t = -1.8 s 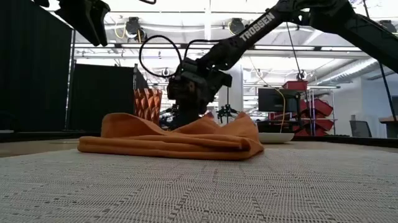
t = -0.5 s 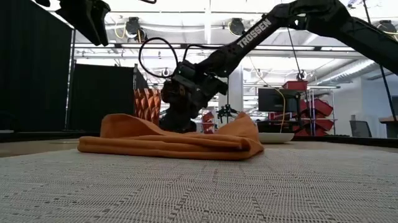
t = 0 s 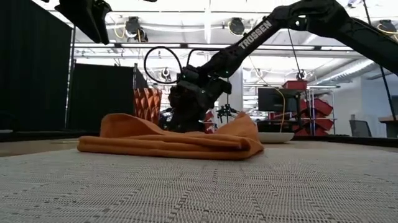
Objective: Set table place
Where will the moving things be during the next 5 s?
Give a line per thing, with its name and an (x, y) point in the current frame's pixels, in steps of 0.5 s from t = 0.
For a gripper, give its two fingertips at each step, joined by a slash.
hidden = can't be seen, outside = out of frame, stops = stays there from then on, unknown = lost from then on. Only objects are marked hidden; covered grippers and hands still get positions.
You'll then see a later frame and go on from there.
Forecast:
orange cloth napkin: (177, 141) (177, 141) (177, 141) (177, 141) (177, 141) (177, 141) (177, 141) (177, 141) (172, 141) (152, 140) (153, 137)
left gripper: (108, 45)/(98, 43) (109, 44)/(101, 42) (120, 43)/(115, 43) (127, 40)/(125, 41) (133, 46)/(130, 47) (141, 53)/(136, 54) (147, 53)/(140, 55) (147, 53)/(141, 55) (147, 53)/(140, 55) (145, 50)/(139, 52) (137, 37)/(131, 39)
right gripper: (165, 130)/(174, 134) (187, 84)/(190, 94) (209, 81)/(216, 96) (244, 69)/(254, 90) (253, 80)/(266, 103) (244, 97)/(258, 120) (245, 107)/(255, 126) (245, 115)/(253, 129) (235, 119)/(248, 132) (203, 122)/(226, 132) (192, 108)/(209, 115)

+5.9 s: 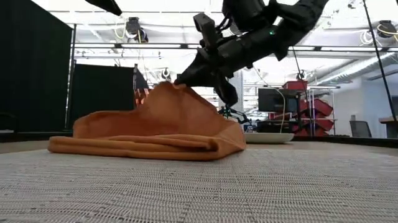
orange cloth napkin: (155, 129) (152, 134) (150, 138) (151, 142) stops
left gripper: (122, 13)/(119, 15) (112, 16)/(109, 19) (106, 15)/(103, 19) (107, 17)/(104, 20) (110, 22)/(106, 24) (119, 14)/(116, 17) (120, 11)/(117, 14) (120, 15)/(117, 18) (113, 41)/(110, 44) (111, 39)/(107, 43) (110, 38)/(105, 41)
right gripper: (174, 82)/(177, 85) (163, 101)/(167, 103) (159, 109)/(164, 113) (164, 105)/(170, 113) (166, 95)/(171, 106) (164, 81)/(169, 98) (162, 78)/(167, 95) (165, 85)/(169, 100) (181, 119)/(186, 128) (191, 103)/(198, 117) (201, 86)/(209, 106)

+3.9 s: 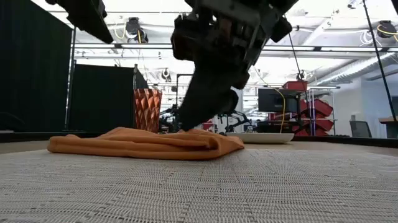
orange cloth napkin: (149, 144) (150, 145) (151, 145) (151, 145) (151, 145) (151, 145) (151, 145) (152, 144) (153, 144) (167, 142) (189, 138)
left gripper: (114, 41)/(110, 44) (112, 40)/(108, 43) (110, 38)/(106, 42) (109, 38)/(104, 41) (109, 38)/(104, 41) (109, 38)/(104, 41) (108, 36)/(103, 39) (106, 34)/(101, 37) (108, 31)/(103, 34) stops
right gripper: (179, 123)/(184, 131) (189, 106)/(195, 119) (199, 90)/(207, 108) (204, 116)/(214, 129) (199, 140)/(208, 147) (200, 133)/(207, 139) (200, 140)/(207, 146) (198, 151)/(204, 157) (201, 155)/(206, 160) (221, 140)/(226, 145) (250, 118)/(256, 122)

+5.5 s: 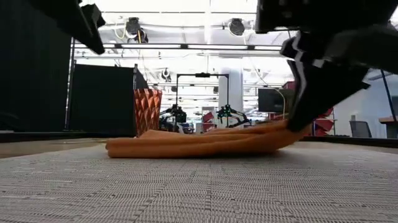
orange cloth napkin: (208, 142) (214, 143) (220, 144) (226, 137) (233, 129) (234, 125) (229, 125) (226, 130) (229, 130) (232, 131) (234, 132)
left gripper: (104, 51)/(99, 54) (124, 71)/(119, 74) (144, 91)/(139, 94) (152, 110)/(144, 113) (161, 129)/(150, 132) (165, 140)/(153, 144) (164, 139)/(151, 143) (164, 139)/(153, 143) (165, 142)/(155, 145) (166, 144)/(158, 146) (167, 146)/(160, 147)
right gripper: (288, 126)/(294, 131) (299, 129)/(306, 133) (310, 132)/(317, 136) (283, 103)/(290, 108) (256, 74)/(262, 80) (226, 57)/(232, 63) (195, 64)/(201, 70) (179, 83)/(185, 89) (181, 72)/(187, 80) (184, 62)/(188, 71) (201, 60)/(206, 69)

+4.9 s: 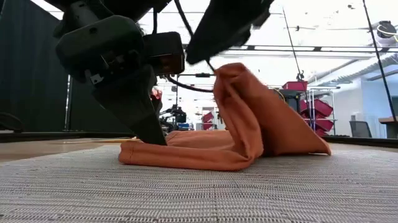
orange cloth napkin: (234, 132) (234, 132) (237, 133) (240, 135) (243, 136) (245, 138) (235, 144) (218, 152) (219, 150) (221, 144) (223, 141)
left gripper: (167, 146)/(160, 147) (167, 146)/(160, 147) (167, 146)/(160, 147) (167, 146)/(159, 147) (167, 146)/(159, 147) (174, 147)/(166, 147) (179, 146)/(171, 147) (179, 145)/(170, 146) (175, 145)/(164, 144) (172, 142)/(159, 139) (158, 76)/(152, 79)
right gripper: (186, 53)/(190, 64) (262, 86)/(272, 91) (285, 91)/(295, 100) (309, 95)/(319, 108) (332, 100)/(343, 116) (321, 113)/(336, 141) (295, 125)/(315, 148) (265, 131)/(286, 136) (258, 124)/(274, 129) (247, 111)/(258, 114) (243, 103)/(250, 104)

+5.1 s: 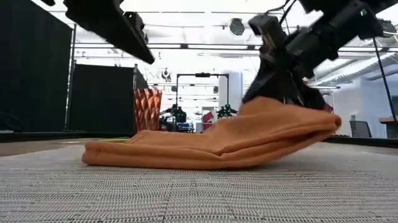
orange cloth napkin: (223, 140) (221, 130) (221, 127) (225, 130) (231, 129) (238, 129) (236, 131) (232, 133) (227, 135) (219, 135) (211, 136)
left gripper: (154, 60)/(151, 64) (156, 80)/(152, 83) (198, 100)/(194, 104) (217, 130)/(211, 134) (226, 143)/(218, 146) (227, 146)/(219, 148) (193, 100)/(187, 103) (151, 42)/(148, 46) (122, 9)/(119, 13) (111, 13)/(108, 17) (100, 17)/(97, 21)
right gripper: (242, 102)/(249, 103) (229, 80)/(235, 81) (224, 73)/(230, 74) (230, 82)/(236, 82) (228, 78)/(233, 78) (229, 77)/(234, 78) (226, 82)/(231, 83) (222, 87)/(227, 88) (210, 93)/(215, 93) (185, 99)/(190, 99) (160, 105)/(165, 105)

